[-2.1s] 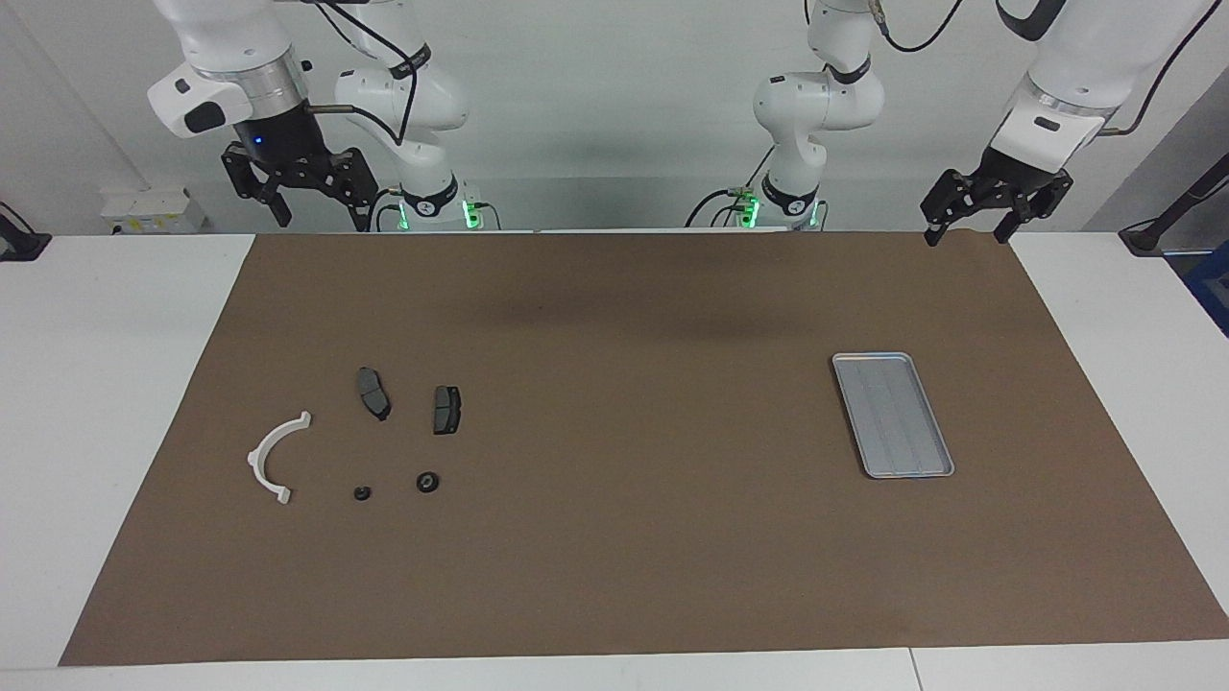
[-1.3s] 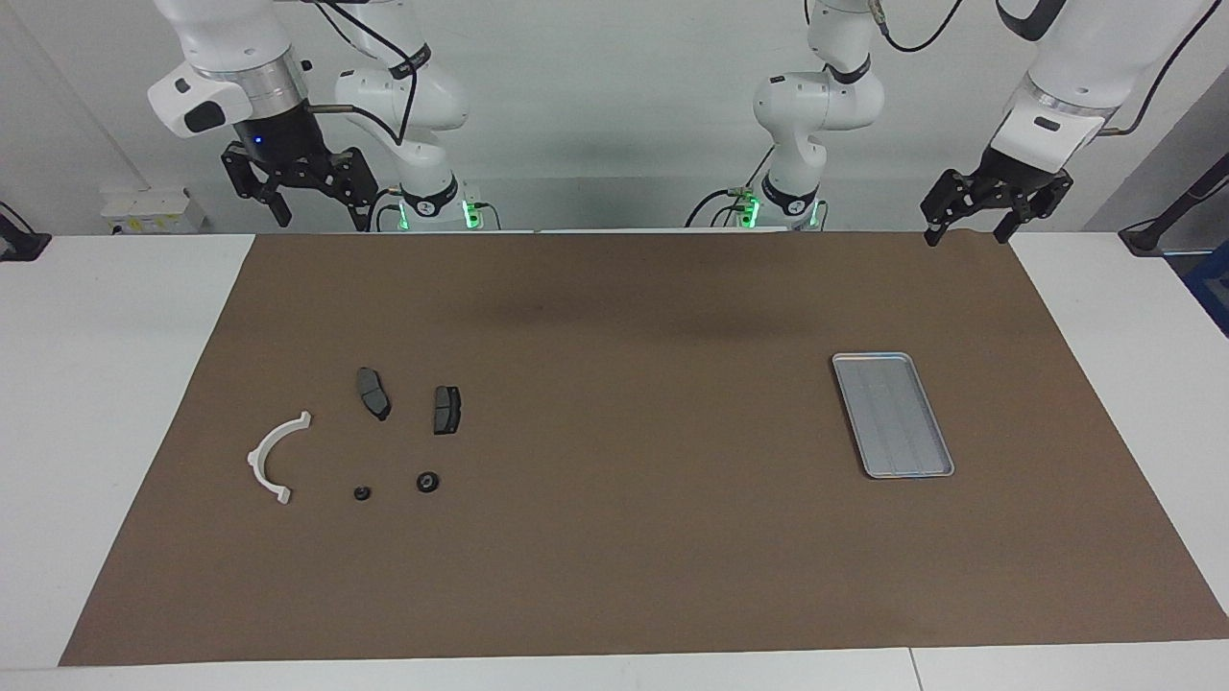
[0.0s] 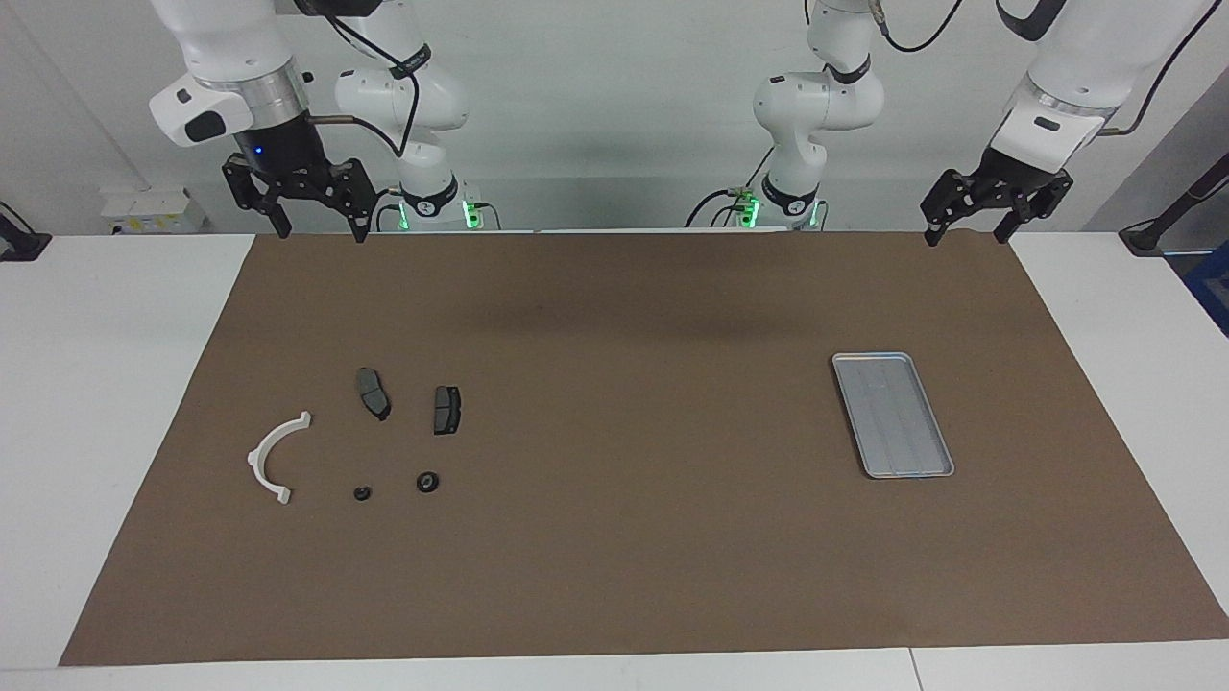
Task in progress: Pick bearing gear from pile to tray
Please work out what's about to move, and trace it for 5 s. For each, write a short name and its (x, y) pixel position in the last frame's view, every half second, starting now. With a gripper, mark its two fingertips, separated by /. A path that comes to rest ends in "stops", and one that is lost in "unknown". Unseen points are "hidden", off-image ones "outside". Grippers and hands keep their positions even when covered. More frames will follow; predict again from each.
larger black bearing gear: (428, 482) (428, 482) (428, 482) (428, 482) (428, 482) (428, 482) (428, 484) (426, 465) (480, 411) (592, 371) (649, 374)
robot's right gripper: (289, 234)/(359, 238) (322, 342)/(382, 350) (352, 422)/(409, 432) (392, 452)/(444, 467) (402, 471)/(453, 485) (403, 480)/(446, 492) (413, 486)/(432, 492) (403, 473)/(423, 478) (459, 392)/(481, 398) (599, 354)/(618, 364) (648, 369)/(665, 381)

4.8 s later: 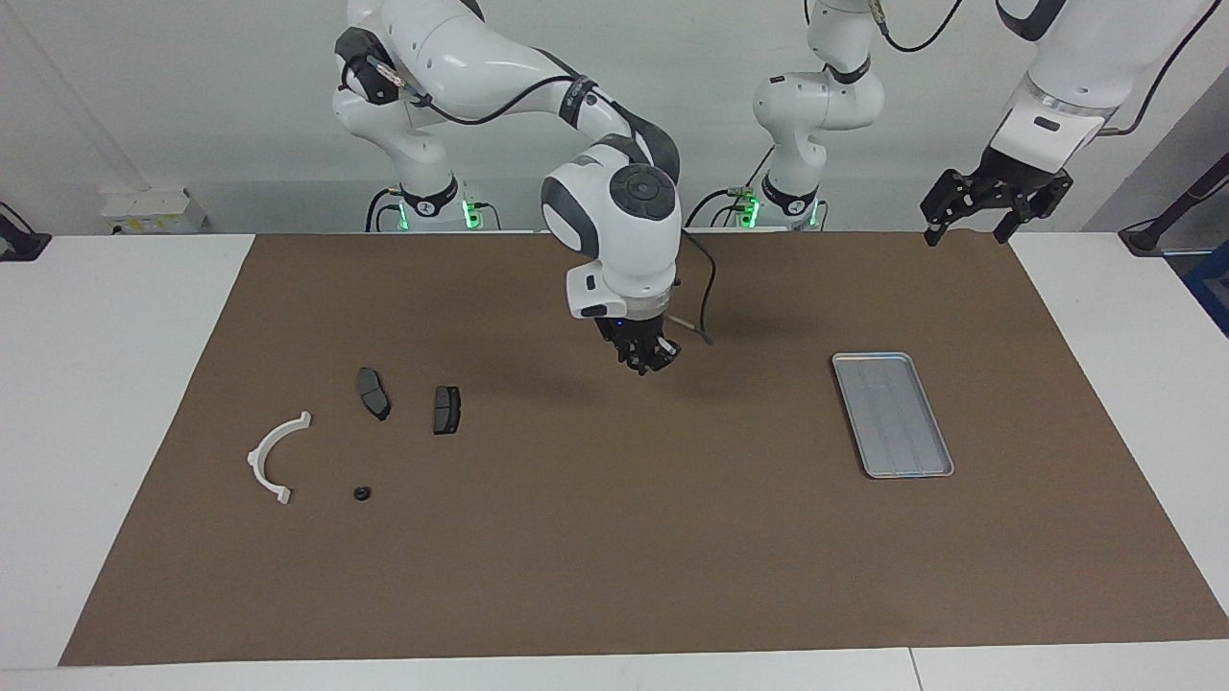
larger black bearing gear: (643, 369) (656, 380) (668, 391) stops
robot's left gripper: (935, 240)/(999, 237) (935, 240)/(999, 237) (935, 240)/(999, 237) (935, 240)/(999, 237) (935, 240)/(999, 237) (935, 240)/(999, 237) (937, 237)/(1002, 234) (910, 237)/(975, 234) (736, 288)/(793, 285) (680, 368)/(732, 365) (645, 389)/(696, 386)
robot's right gripper: (626, 362)/(643, 373) (664, 378)/(680, 389) (653, 390)/(669, 400) (634, 375)/(666, 400) (520, 393)/(570, 423) (363, 455)/(421, 471) (319, 473)/(374, 484) (330, 492)/(383, 501) (338, 492)/(386, 501) (348, 494)/(381, 500) (356, 497)/(369, 500)

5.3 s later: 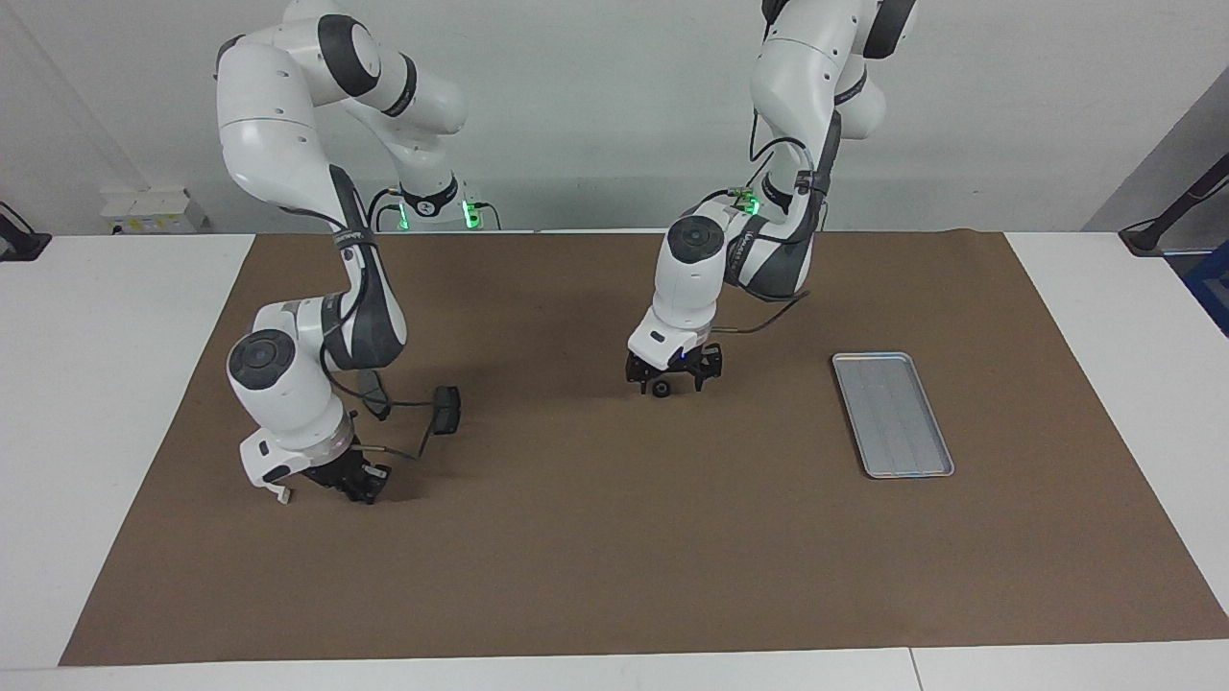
larger black bearing gear: (661, 390) (661, 390) (661, 390) (661, 390) (661, 390) (775, 394) (879, 387) (891, 374) (879, 372) (874, 378) (867, 385)
smaller black bearing gear: (361, 493) (363, 460) (371, 421) (376, 405) (378, 403) (388, 397) (520, 367) (618, 356) (655, 368) (674, 385) (677, 385)
robot's left gripper: (644, 392)/(694, 388) (645, 391)/(694, 388) (637, 389)/(686, 385) (637, 389)/(681, 386) (651, 391)/(669, 390) (735, 404)/(754, 402) (914, 385)/(935, 385) (877, 370)/(896, 371) (873, 373)/(892, 374) (865, 381)/(883, 383) (860, 387)/(879, 388)
robot's right gripper: (356, 497)/(369, 500) (353, 470)/(368, 472) (356, 406)/(372, 408) (360, 397)/(376, 399) (362, 396)/(378, 399) (368, 395)/(385, 398) (501, 365)/(515, 370) (621, 351)/(633, 358) (654, 370)/(664, 377) (667, 386)/(678, 393) (669, 387)/(680, 393)

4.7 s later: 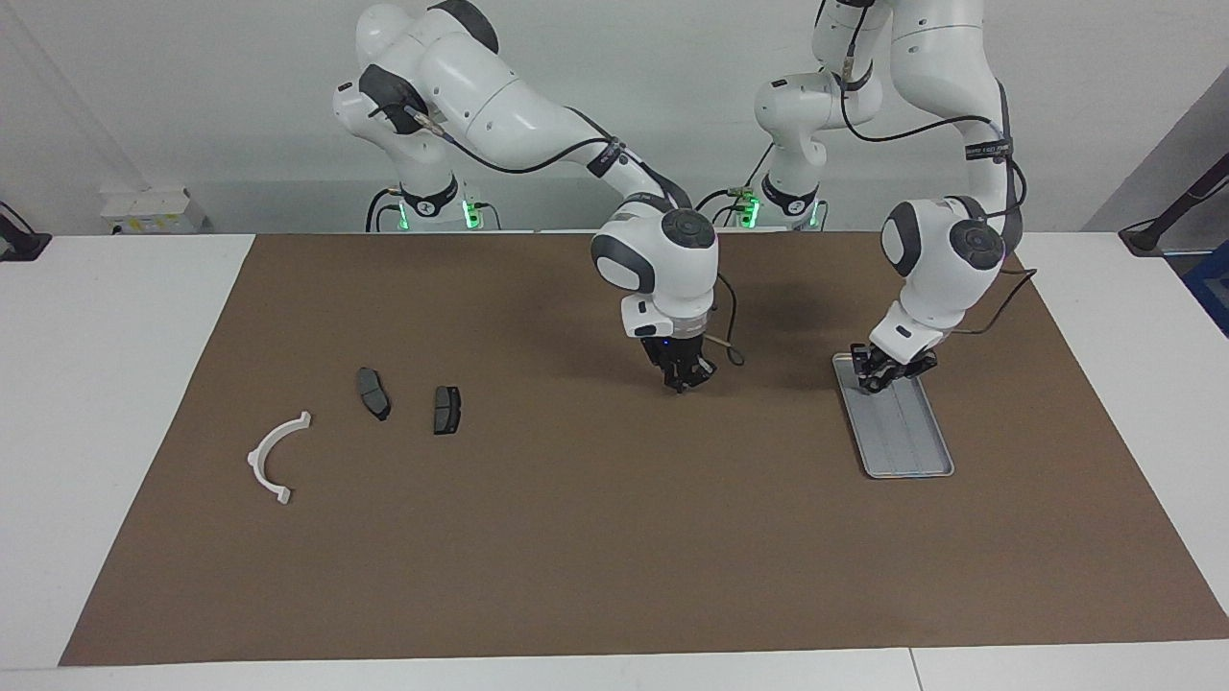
smaller black bearing gear: (680, 386) (675, 385) (672, 384) (672, 384) (672, 384) (672, 384) (672, 384) (672, 384) (672, 384) (672, 384) (721, 379)
robot's left gripper: (864, 384)/(882, 385) (855, 388)/(874, 389) (845, 383)/(888, 388) (776, 381)/(830, 378) (672, 389)/(722, 379) (659, 405)/(708, 397) (654, 399)/(701, 391) (643, 388)/(690, 380) (651, 384)/(694, 378) (660, 384)/(684, 381) (684, 386)/(696, 384)
robot's right gripper: (671, 386)/(681, 392) (663, 385)/(679, 394) (610, 364)/(651, 398) (495, 374)/(551, 398) (357, 416)/(424, 418) (332, 419)/(399, 421) (320, 417)/(388, 419) (287, 410)/(357, 408) (246, 317)/(320, 317) (262, 250)/(333, 251) (269, 256)/(338, 255)

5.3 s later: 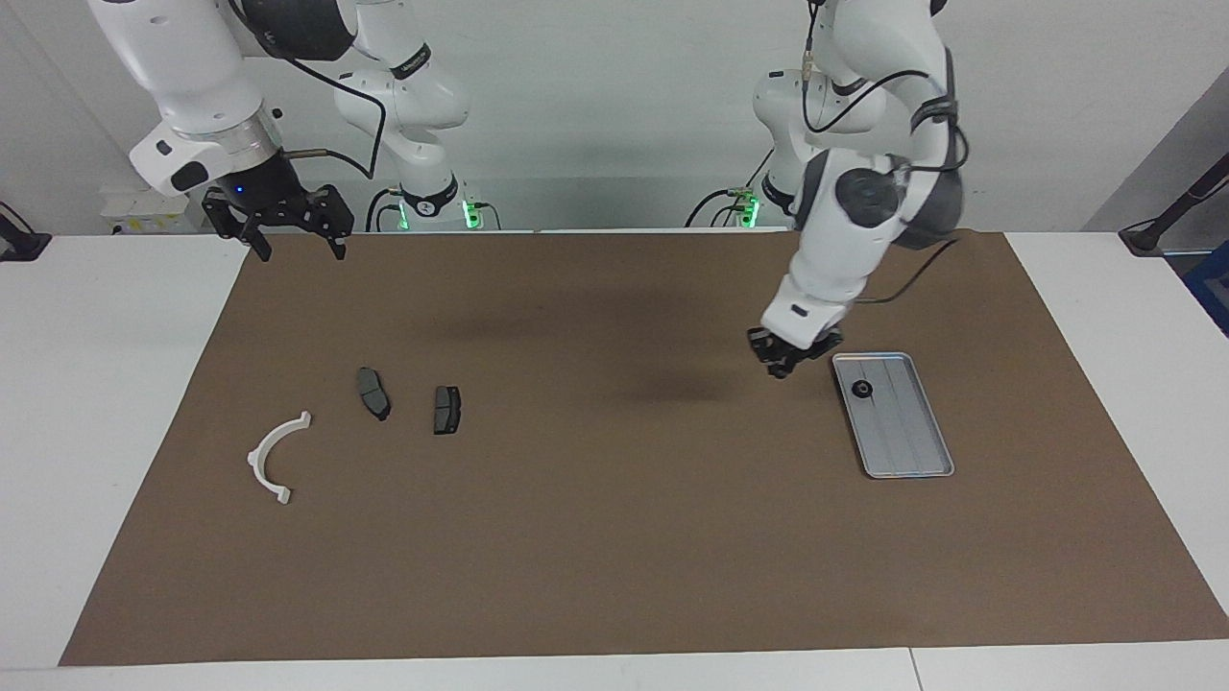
smaller black bearing gear: (778, 372) (926, 390) (905, 424) (882, 426) stops
robot's left gripper: (775, 370)/(789, 369) (934, 385)/(948, 386) (899, 422)/(912, 422) (866, 424)/(879, 425) (864, 423)/(885, 424) (890, 402)/(945, 405) (971, 342)/(1028, 332) (974, 266)/(1029, 250) (951, 242)/(1015, 234) (957, 235)/(1024, 231) (941, 241)/(1007, 238)

